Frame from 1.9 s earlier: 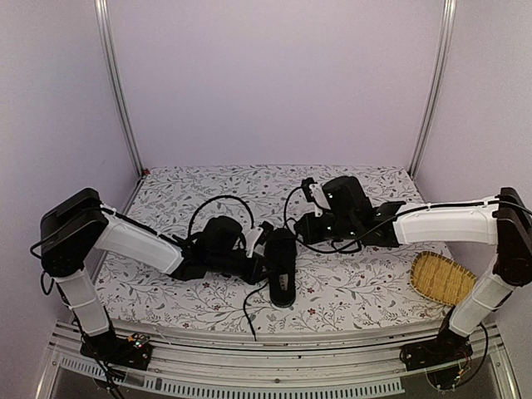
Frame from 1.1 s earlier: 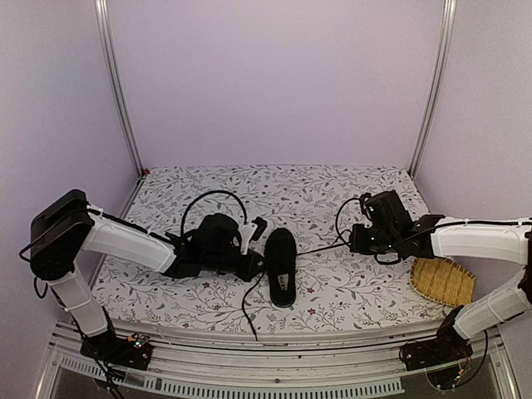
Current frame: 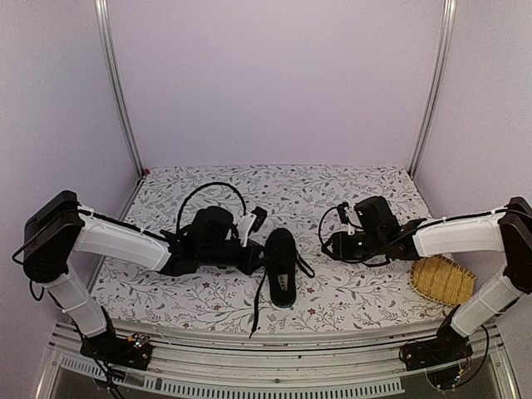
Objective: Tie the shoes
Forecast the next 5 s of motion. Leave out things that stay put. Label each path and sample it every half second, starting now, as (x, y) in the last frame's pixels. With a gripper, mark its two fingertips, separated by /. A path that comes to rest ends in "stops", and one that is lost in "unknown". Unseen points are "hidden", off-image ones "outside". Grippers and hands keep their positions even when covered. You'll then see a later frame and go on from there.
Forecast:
robot's left gripper: (274, 256)/(274, 256) (275, 256)/(275, 256) (274, 255)/(275, 255) (274, 255)/(274, 255) (273, 256)/(273, 256) (274, 250)/(274, 250) (277, 248)/(278, 248) (277, 248)/(277, 248) (272, 246)/(280, 246) (252, 260)/(261, 262) (251, 271)/(257, 272)
robot's right gripper: (322, 249)/(333, 249) (303, 268)/(315, 267) (309, 268)/(314, 267) (294, 237)/(295, 237) (263, 241)/(276, 240) (283, 247)/(300, 239) (264, 266)/(286, 253) (270, 256)/(280, 251) (275, 253)/(276, 253) stops

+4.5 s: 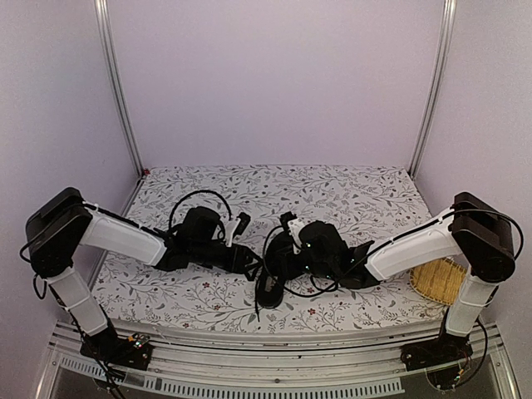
robot's left gripper: (252, 259)/(261, 262) (251, 270)/(257, 272) (247, 265)/(247, 265) (269, 281)/(270, 281) (284, 289)/(295, 289) (244, 262)/(256, 260) (264, 237)/(275, 234) (274, 244)/(280, 242) (275, 244)/(275, 244) stops
robot's right gripper: (278, 253)/(279, 253) (277, 251)/(278, 251) (274, 248)/(275, 248) (273, 250)/(273, 250) (274, 249)/(275, 249) (272, 252)/(273, 252) (272, 254)/(272, 254) (271, 253)/(272, 253) (270, 252)/(280, 248) (281, 274)/(294, 267) (278, 278)/(279, 278)

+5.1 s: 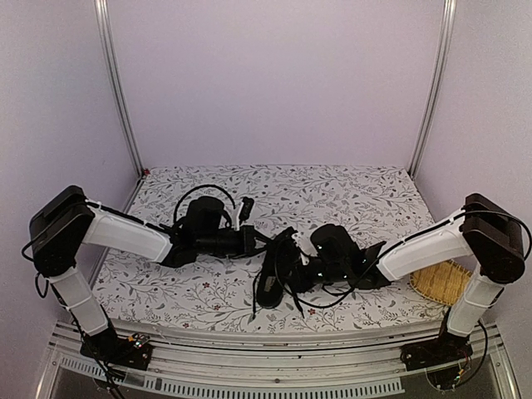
black lace-up shoe: (276, 268) (277, 269) (275, 274) (274, 278) (274, 282) (272, 282) (267, 282) (265, 282) (265, 289) (266, 298) (266, 304)
robot's left gripper: (273, 244)/(273, 244) (273, 258)/(274, 258) (262, 268)/(262, 268) (266, 283)/(266, 283) (274, 288)/(274, 288) (254, 275)/(254, 275) (242, 281)/(242, 281) (257, 300)/(258, 300) (261, 305)/(262, 305) (255, 300)/(255, 300) (251, 297)/(251, 297)
robot's right gripper: (279, 276)/(279, 276) (283, 271)/(283, 271) (287, 269)/(288, 269) (287, 274)/(288, 274) (288, 277)/(289, 277) (293, 288)/(294, 287) (277, 279)/(278, 279) (286, 290)/(287, 290) (285, 302)/(285, 302) (281, 314)/(282, 314) (276, 294)/(277, 294)

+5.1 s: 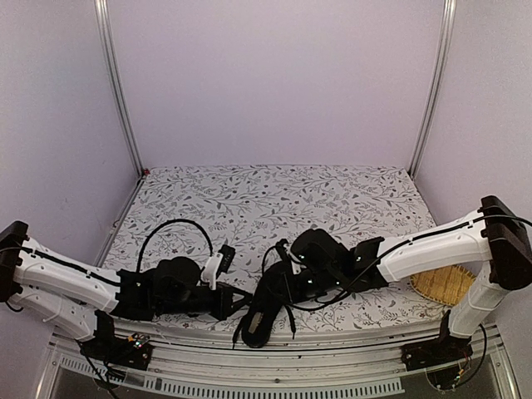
robot's left gripper: (251, 297)/(252, 297) (255, 310)/(259, 313) (232, 282)/(239, 284) (248, 296)/(252, 297) (255, 300)/(258, 301) (257, 301)/(260, 302) (262, 302)/(262, 302) (256, 287)/(256, 288) (256, 291)/(261, 293) (257, 297)/(262, 298) (260, 299)/(260, 299)
robot's right gripper: (274, 295)/(275, 295) (275, 306)/(276, 306) (276, 309)/(277, 309) (276, 309)/(276, 309) (275, 309)/(276, 309) (275, 309)/(276, 309) (275, 310)/(276, 310) (271, 312)/(272, 311) stops

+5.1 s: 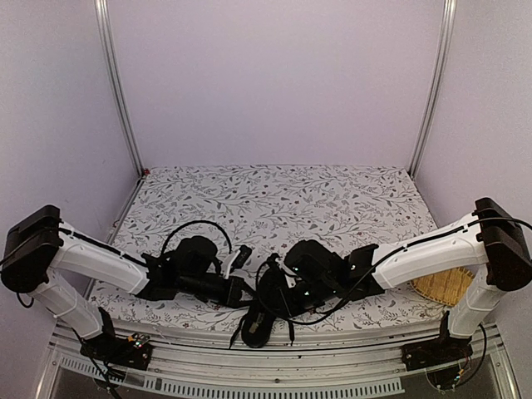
robot's left gripper: (260, 299)/(260, 299) (261, 290)/(261, 290) (260, 291)/(260, 291) (257, 288)/(257, 288) (258, 289)/(258, 289) (257, 289)/(257, 289) (238, 290)/(251, 293) (233, 317)/(244, 319) (240, 319)/(249, 321) (232, 310)/(241, 310) (244, 307)/(246, 307)
robot's right gripper: (270, 311)/(271, 311) (269, 311)/(270, 311) (264, 302)/(265, 302) (267, 309)/(281, 305) (269, 315)/(282, 309) (270, 312)/(272, 312) (283, 311)/(284, 311) (280, 314)/(280, 314) (282, 316)/(283, 315) (284, 318)/(285, 317) (265, 323)/(266, 323)

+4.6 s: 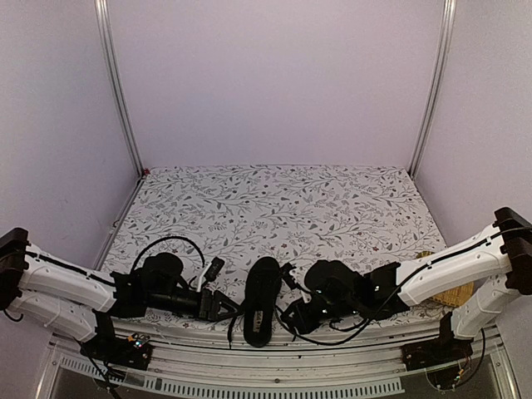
robot's left gripper: (234, 312)/(243, 311) (242, 302)/(245, 302) (245, 296)/(245, 296) (234, 301)/(244, 300) (244, 302)/(244, 302) (244, 296)/(244, 296) (242, 297)/(242, 297) (242, 298)/(242, 298) (246, 296)/(246, 296) (247, 298)/(247, 298) (249, 315)/(249, 315)
robot's right gripper: (281, 320)/(282, 319) (261, 325)/(262, 324) (242, 334)/(242, 334) (227, 331)/(228, 330) (232, 332)/(233, 332) (253, 342)/(254, 342) (248, 339)/(249, 339) (275, 324)/(276, 324) (267, 307)/(268, 307) (264, 300)/(265, 299) (259, 300)/(260, 299)

